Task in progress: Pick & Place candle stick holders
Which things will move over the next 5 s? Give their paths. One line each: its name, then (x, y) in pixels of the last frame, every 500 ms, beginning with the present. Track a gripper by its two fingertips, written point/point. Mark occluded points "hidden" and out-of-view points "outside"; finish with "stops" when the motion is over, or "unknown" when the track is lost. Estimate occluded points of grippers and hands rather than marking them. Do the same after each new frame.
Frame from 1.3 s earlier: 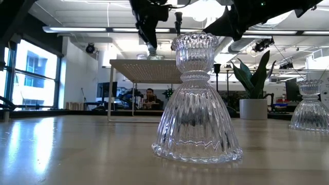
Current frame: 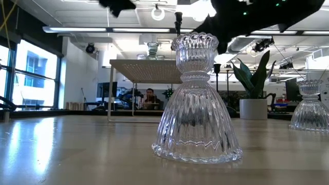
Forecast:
green-tinted glass candlestick holder: (153, 54) (152, 55) (151, 55) (152, 55) (156, 57) (159, 59) stops
robot's left gripper: (137, 10)/(137, 10) (112, 25)/(111, 25) (110, 25)/(110, 24) (110, 25)/(110, 25) stops
robot's right gripper: (183, 39)/(183, 40) (149, 39)/(159, 45) (146, 48)/(160, 55) (148, 46)/(156, 50) (154, 50)/(161, 52) (155, 49)/(165, 51) (151, 51)/(153, 52) (158, 59)/(158, 59) stops

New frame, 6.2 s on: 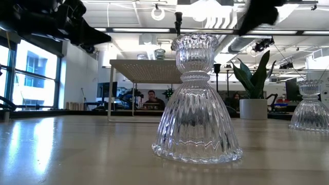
clear ribbed glass candlestick holder: (310, 106) (310, 106) (310, 106) (263, 84) (203, 56) (152, 35) (147, 48) stops
robot's left gripper: (111, 40)/(111, 39) (113, 39)/(113, 39) (114, 39)/(113, 39) (114, 39)/(113, 38) (114, 38)/(114, 37) (114, 39)/(114, 39) (114, 39)/(114, 39) (114, 40)/(114, 39) (114, 40)/(114, 39) (134, 48)/(135, 44) (145, 50)/(147, 42)
robot's right gripper: (240, 38)/(240, 38) (316, 55)/(321, 58) (316, 95)/(328, 95) (295, 95)/(299, 96) (213, 8)/(215, 19) (144, 23)/(148, 28) (139, 40)/(143, 43) (138, 39)/(142, 44) (151, 15)/(154, 18) (179, 19)/(179, 20) (190, 9)/(190, 10)

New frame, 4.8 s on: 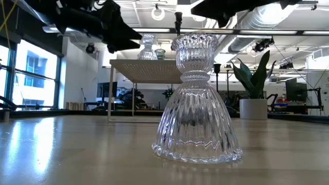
clear ribbed glass candlestick holder: (148, 50) (148, 49) (146, 49) (142, 51) (139, 54) (140, 57) stops
robot's left gripper: (140, 48)/(141, 40) (150, 48)/(153, 39) (153, 42)/(155, 37) (146, 39)/(149, 35) (143, 48)/(146, 45) (142, 51)/(146, 48) (142, 53)/(145, 50) (142, 54)/(146, 51) (141, 54)/(145, 51) (138, 44)/(143, 40) (120, 43)/(119, 42)

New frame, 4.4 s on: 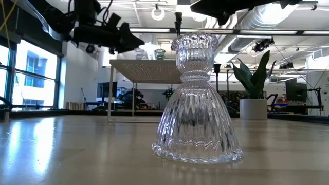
clear ribbed glass candlestick holder: (196, 100) (196, 100) (196, 100) (196, 100) (196, 100) (182, 67) (137, 10) (138, 35) (138, 47) (138, 51) (139, 52)
robot's left gripper: (139, 49)/(145, 45) (124, 42)/(124, 39) (112, 51)/(112, 51) (111, 56)/(110, 55) (110, 59)/(109, 59) stops
robot's right gripper: (190, 9)/(190, 9) (192, 9)/(192, 9) (209, 23)/(209, 24) (223, 2)/(204, 43) (199, 39)/(179, 66) (186, 16)/(174, 37) outside (140, 26)/(145, 31) (135, 36)/(140, 39) (131, 42)/(136, 45) (129, 41)/(137, 45)

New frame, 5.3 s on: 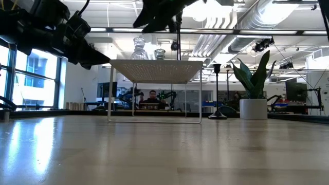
robot's right gripper: (134, 26)/(142, 31) (150, 40)/(150, 41) (148, 56)/(148, 57) (143, 58)/(143, 58) (158, 37)/(158, 37) outside outside outside outside outside outside

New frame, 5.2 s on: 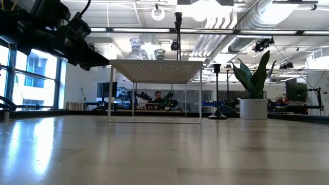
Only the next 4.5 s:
robot's right gripper: outside outside (287, 96)/(284, 97) (296, 78)/(295, 78) outside outside outside outside outside outside

